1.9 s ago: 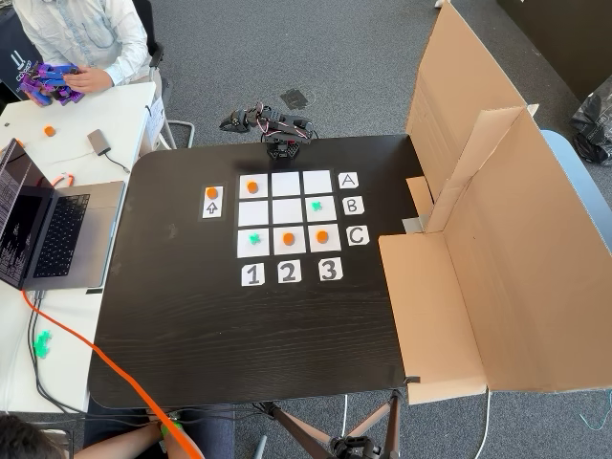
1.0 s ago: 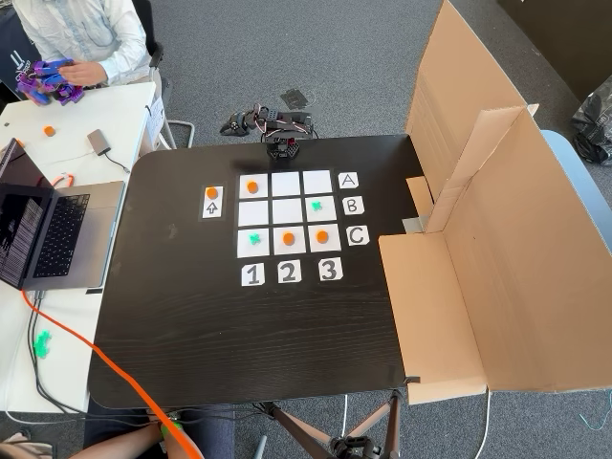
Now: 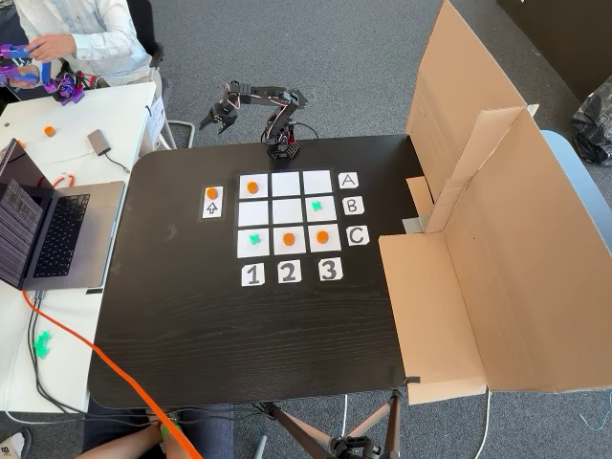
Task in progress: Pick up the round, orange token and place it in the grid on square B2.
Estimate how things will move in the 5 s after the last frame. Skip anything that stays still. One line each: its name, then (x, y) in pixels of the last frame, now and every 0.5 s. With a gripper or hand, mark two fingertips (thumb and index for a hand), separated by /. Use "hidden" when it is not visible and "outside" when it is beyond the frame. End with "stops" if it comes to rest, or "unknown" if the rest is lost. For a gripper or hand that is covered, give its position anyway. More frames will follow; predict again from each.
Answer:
round orange token: (211, 193) (211, 193) (211, 193) (211, 193) (211, 193) (211, 193) (213, 191) (213, 190) (204, 180) (196, 168) (222, 178)
black robot gripper: (199, 129)/(218, 133) (194, 154)/(218, 152) (189, 178)/(217, 171) (191, 196)/(219, 185) (193, 201)/(221, 188) (199, 201)/(221, 189) (206, 198)/(220, 189) (208, 195)/(219, 189) (198, 185)/(211, 179) (190, 173)/(202, 168) (217, 183)/(228, 178)
hand on the left: (18, 71)/(10, 81) (15, 82)/(8, 95) (12, 93)/(7, 109) (11, 101)/(10, 118) (11, 103)/(11, 121) (11, 104)/(13, 122) (12, 104)/(15, 122) (10, 102)/(14, 119) (4, 95)/(8, 110) (2, 87)/(4, 101) outside
hand on the right: (35, 40)/(25, 50) (29, 53)/(15, 60) (22, 66)/(5, 71) (19, 74)/(1, 79) (19, 77)/(1, 82) (19, 78)/(1, 83) (19, 78)/(1, 83) (19, 75)/(1, 80) (21, 68)/(2, 73) (24, 63)/(5, 67) (31, 63)/(14, 70)

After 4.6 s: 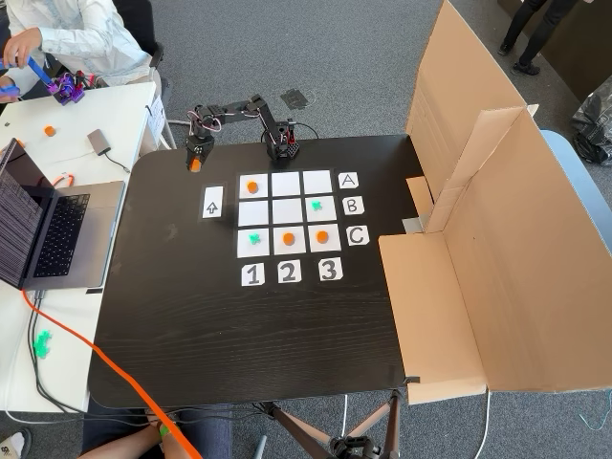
round orange token: (195, 165) (229, 182) (263, 198) (280, 207) stops
black robot gripper: (188, 170)/(201, 165) (224, 186)/(235, 181) (260, 203)/(268, 197) (278, 212)/(285, 206) (284, 214)/(290, 207) (281, 226)/(289, 205) (234, 171)/(240, 165) (208, 132)/(212, 135) (215, 124)/(217, 127) (220, 127)/(222, 129) (220, 127)/(222, 129)
hand on the left: (2, 85)/(3, 99) outside outside outside outside outside outside (19, 81)/(20, 96) (32, 89)/(36, 102) (37, 92)/(41, 104) outside
hand on the right: (25, 62)/(6, 66) (33, 64)/(16, 71) (41, 65)/(27, 76) (47, 68)/(35, 80) (49, 70)/(37, 81) (45, 62)/(32, 75) (50, 53)/(32, 60) (60, 54)/(38, 59) (70, 66)/(49, 71) (77, 72)/(57, 76) (94, 75)/(84, 80)

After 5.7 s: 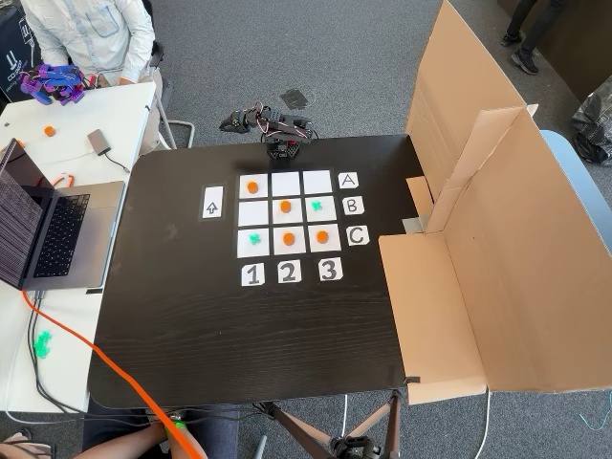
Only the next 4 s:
hand on the right: (119, 80)/(122, 87) (123, 69)/(121, 81) (126, 66)/(126, 78) (128, 58)/(133, 66) stops

